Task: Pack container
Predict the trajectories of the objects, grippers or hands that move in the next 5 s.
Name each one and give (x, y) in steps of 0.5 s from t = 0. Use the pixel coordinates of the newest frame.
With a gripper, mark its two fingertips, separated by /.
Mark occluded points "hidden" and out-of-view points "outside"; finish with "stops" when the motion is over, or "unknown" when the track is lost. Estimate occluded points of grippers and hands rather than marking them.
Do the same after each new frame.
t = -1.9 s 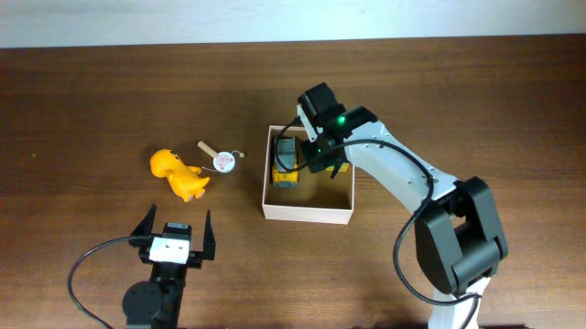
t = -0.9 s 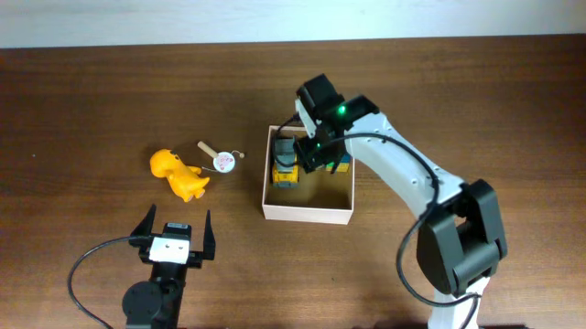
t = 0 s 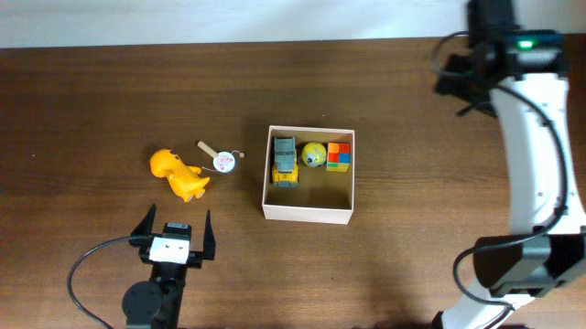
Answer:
orange toy dinosaur: (180, 175) (180, 175) (180, 175) (180, 175) (180, 175) (180, 176) (180, 176) (180, 177) (183, 172) (198, 122) (297, 133)
robot's left gripper: (157, 205)/(206, 211) (156, 205)/(206, 211) (143, 216)/(192, 210) (143, 180)/(187, 167) (173, 185)/(202, 171) (164, 188)/(185, 171) (158, 186)/(172, 176) (169, 186)/(169, 186) (176, 169)/(176, 169) (193, 125)/(193, 125) (282, 131)/(282, 131)
robot's right gripper: (460, 89)/(508, 111) (497, 124)/(540, 154) stops

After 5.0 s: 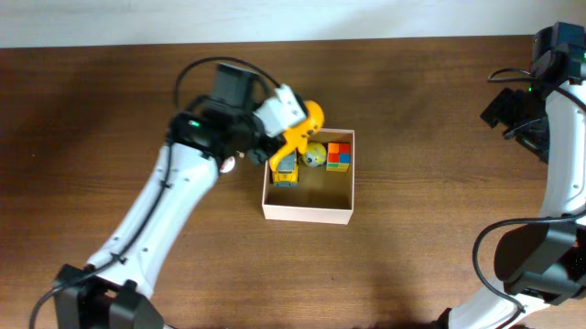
orange toy dinosaur: (297, 133) (306, 170) (316, 192) stops
robot's left gripper: (282, 131)/(282, 131) (291, 170)/(291, 170) (308, 175)/(309, 194) (311, 148)/(318, 187) (196, 109)/(242, 115) (204, 142)/(241, 129) (197, 158)/(227, 132) (206, 168)/(234, 141) (200, 166)/(223, 141) (204, 162)/(218, 148) (209, 163)/(212, 160)

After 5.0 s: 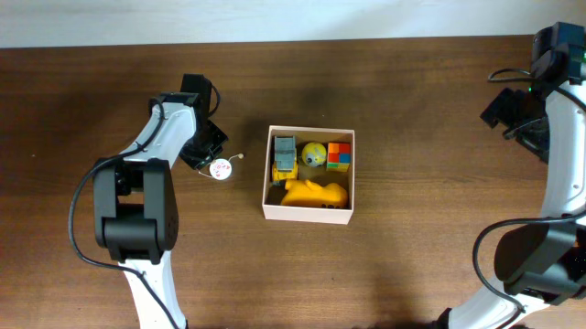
white rattle drum with wooden handle: (218, 164) (225, 136) (239, 111) (271, 117) (301, 144) (310, 167) (314, 172) stops
robot's left gripper: (209, 163)/(212, 160) (213, 143)/(217, 141) (238, 98)/(241, 97) (266, 97)/(268, 96) (304, 136)/(307, 137) (317, 151)/(321, 156) (301, 142)/(313, 156) (228, 91)/(255, 98) (143, 87)/(184, 86) (87, 92)/(137, 84) (126, 130)/(168, 119)

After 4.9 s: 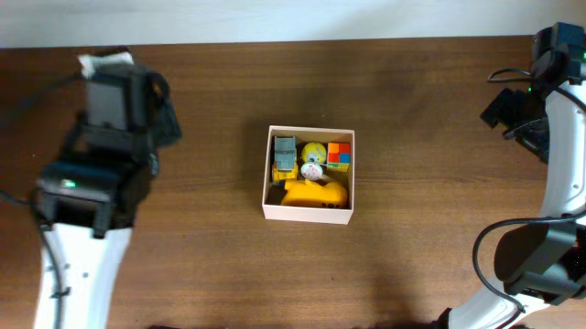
robot's left gripper: (114, 113)/(159, 103) (146, 181)/(182, 169) (141, 203)/(188, 189) (138, 198)/(186, 187) (134, 177)/(187, 176) (149, 199)/(200, 201) (153, 206)/(203, 211) stops
robot's right gripper: (494, 127)/(537, 156) (494, 127)/(537, 156) (494, 127)/(537, 156) (494, 127)/(537, 157) (494, 127)/(537, 156) (494, 127)/(537, 156) (494, 127)/(538, 157) (494, 127)/(538, 156) (490, 127)/(533, 156) (420, 92)/(471, 113) (456, 66)/(504, 92)

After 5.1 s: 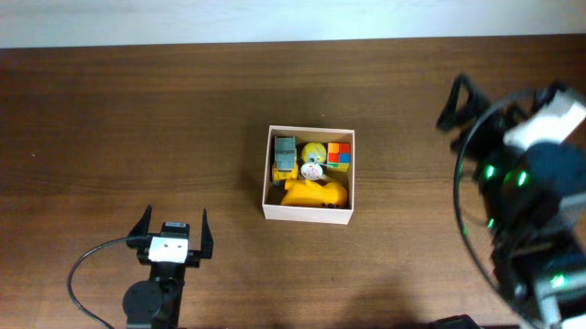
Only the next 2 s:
robot's right gripper: (456, 85)/(502, 109) (428, 180)/(473, 188) (405, 205)/(451, 203) (399, 209)/(447, 200) (399, 209)/(446, 200)

